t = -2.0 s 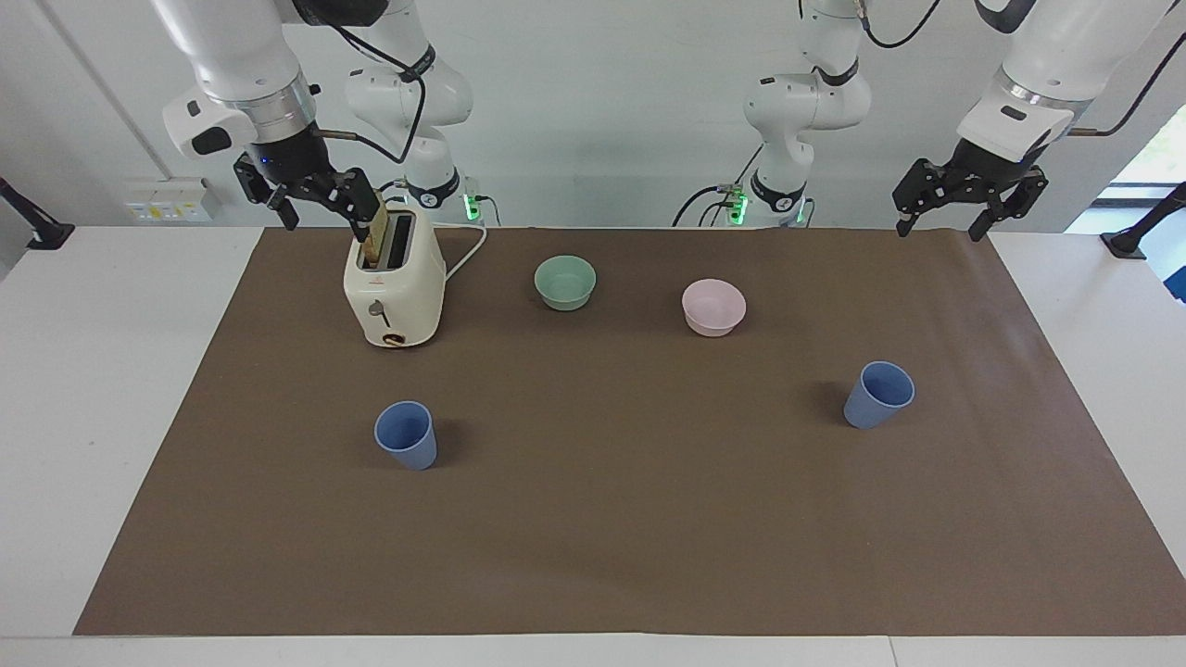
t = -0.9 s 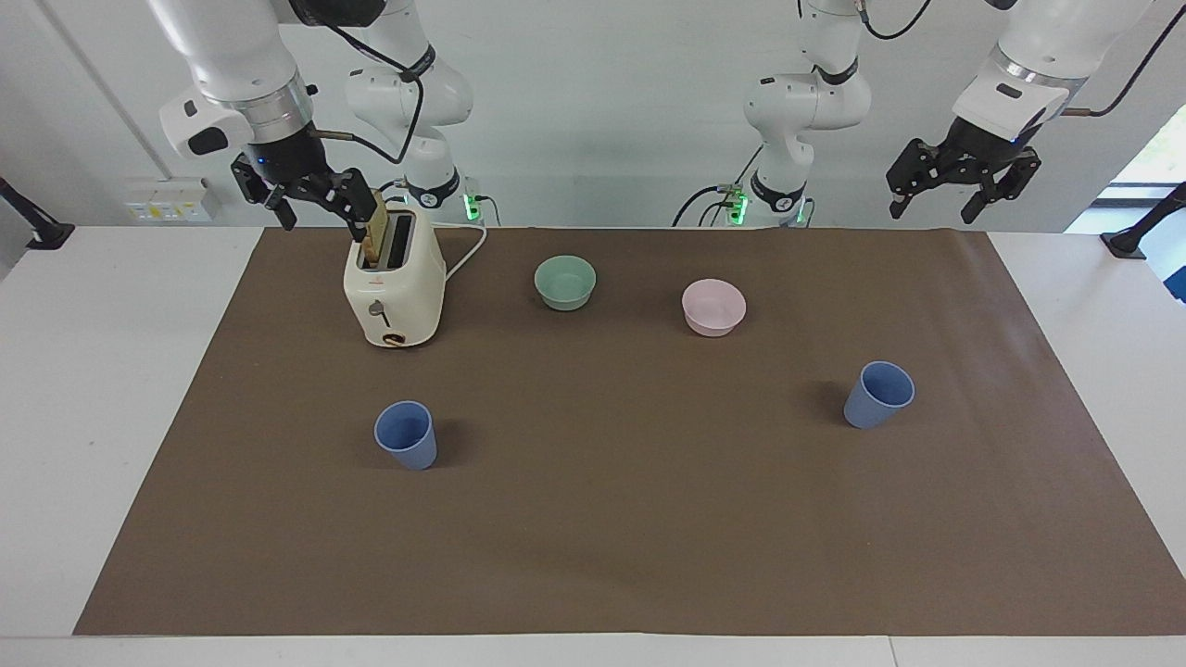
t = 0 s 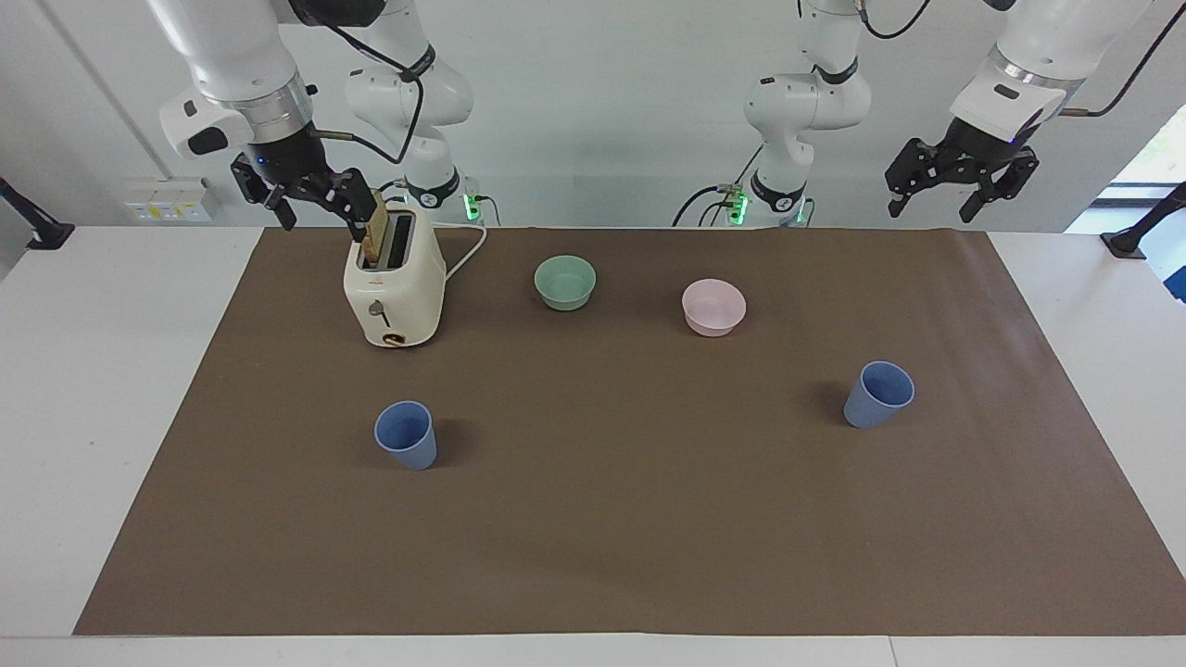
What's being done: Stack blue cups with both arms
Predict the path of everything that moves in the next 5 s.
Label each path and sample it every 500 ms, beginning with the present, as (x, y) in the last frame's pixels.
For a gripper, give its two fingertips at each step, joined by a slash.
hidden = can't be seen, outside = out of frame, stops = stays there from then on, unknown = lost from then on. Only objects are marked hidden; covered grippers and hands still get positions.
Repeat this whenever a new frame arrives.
blue cup: (878, 395) (878, 395) (878, 395) (878, 395) (878, 395) (878, 395) (878, 395) (883, 396) (876, 391) (687, 362) (641, 374)
robot's left gripper: (898, 212)/(964, 216) (899, 221)/(964, 225) (910, 287)/(971, 287) (920, 344)/(975, 338) (897, 382)/(945, 371) (881, 392)/(926, 382) (890, 393)/(907, 390) (906, 392)/(908, 392) (852, 380)/(854, 379) (702, 352)/(704, 351) (658, 367)/(660, 366)

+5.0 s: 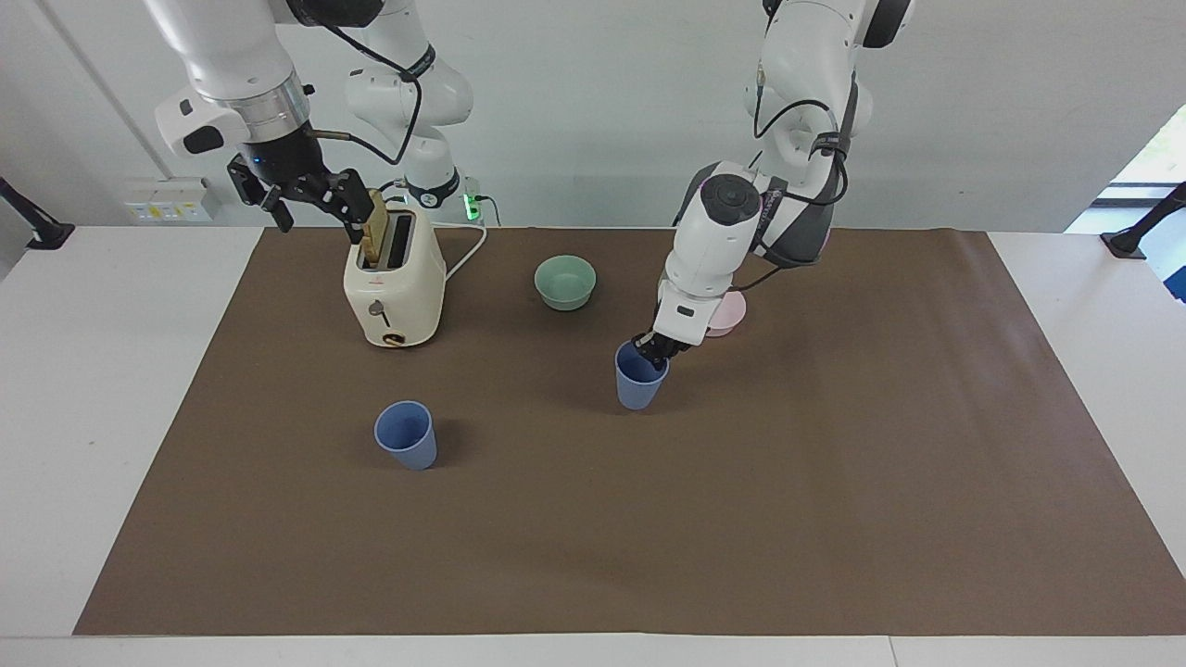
blue cup: (406, 434) (406, 434) (406, 434) (406, 434) (406, 434) (405, 434) (399, 429) (411, 401) (455, 348) (534, 315) (598, 315)
robot's left gripper: (658, 368)/(660, 367) (654, 372)/(656, 372) (643, 377)/(672, 366) (678, 372)/(725, 358) (791, 321)/(845, 314) (845, 285)/(905, 292) (904, 241)/(969, 245) (910, 220)/(978, 224) (904, 226)/(970, 230) stops
robot's right gripper: (291, 228)/(357, 239) (288, 233)/(354, 243) (293, 319)/(358, 327) (310, 393)/(370, 400) (332, 415)/(388, 421) (350, 426)/(391, 430) (369, 427)/(372, 428) (368, 393)/(371, 393) (409, 337)/(412, 337) (514, 292)/(517, 292) (590, 312)/(593, 312)

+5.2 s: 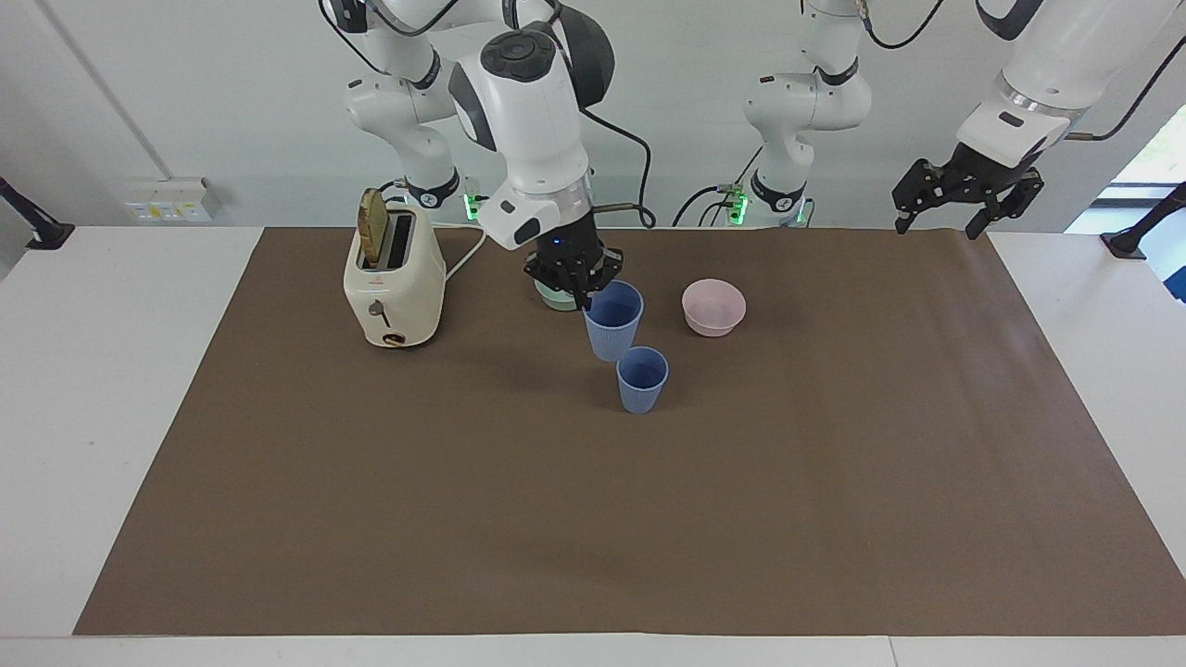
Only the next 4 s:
blue cup: (613, 321) (652, 345) (645, 350) (645, 362) (642, 370) stops
robot's right gripper: (600, 320)/(603, 320) (624, 334)/(627, 334) (618, 340)/(621, 340) (617, 353)/(620, 353) (607, 349)/(629, 347) (519, 305)/(579, 305) (378, 262)/(440, 272) (305, 225)/(370, 234) (289, 223)/(356, 233)

